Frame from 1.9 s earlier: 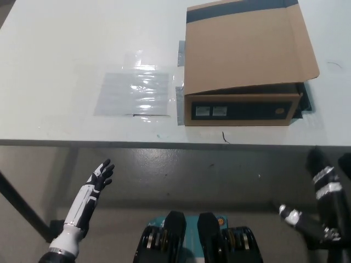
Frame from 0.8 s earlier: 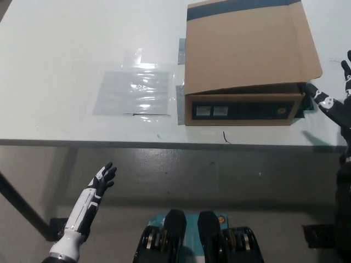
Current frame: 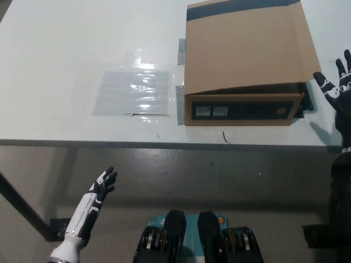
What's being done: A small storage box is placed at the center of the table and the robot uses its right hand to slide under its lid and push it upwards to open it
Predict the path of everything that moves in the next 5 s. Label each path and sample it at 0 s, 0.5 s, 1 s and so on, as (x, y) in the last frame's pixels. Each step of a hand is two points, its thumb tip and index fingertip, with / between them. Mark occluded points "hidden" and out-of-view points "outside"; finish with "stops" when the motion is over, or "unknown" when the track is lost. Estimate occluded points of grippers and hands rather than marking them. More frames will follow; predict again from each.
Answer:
right robot hand: (315, 73)/(338, 60) (320, 67)/(331, 54) (309, 77)/(321, 73) (313, 66)/(320, 56) (302, 62)/(304, 49) (293, 68)/(295, 58) (344, 42)/(350, 23) (328, 56)/(336, 43) (318, 65)/(325, 56) (316, 66)/(322, 59) (306, 68)/(311, 59)

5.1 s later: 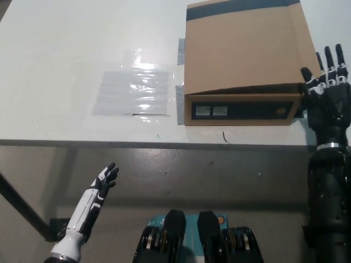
brown cardboard box with hinged lid: (247, 62) (241, 61) (240, 60) (238, 60) (236, 61) (200, 58) (188, 61) (187, 59) (185, 56) stops
right robot hand: (304, 68)/(309, 59) (289, 59)/(298, 47) (284, 48)/(287, 35) (247, 41)/(257, 26) (197, 43)/(216, 25) (136, 76)/(158, 35) (105, 104)/(126, 51) (91, 93)/(110, 28) (91, 54)/(128, 2) (163, 59)/(206, 0) (292, 221)/(339, 125)

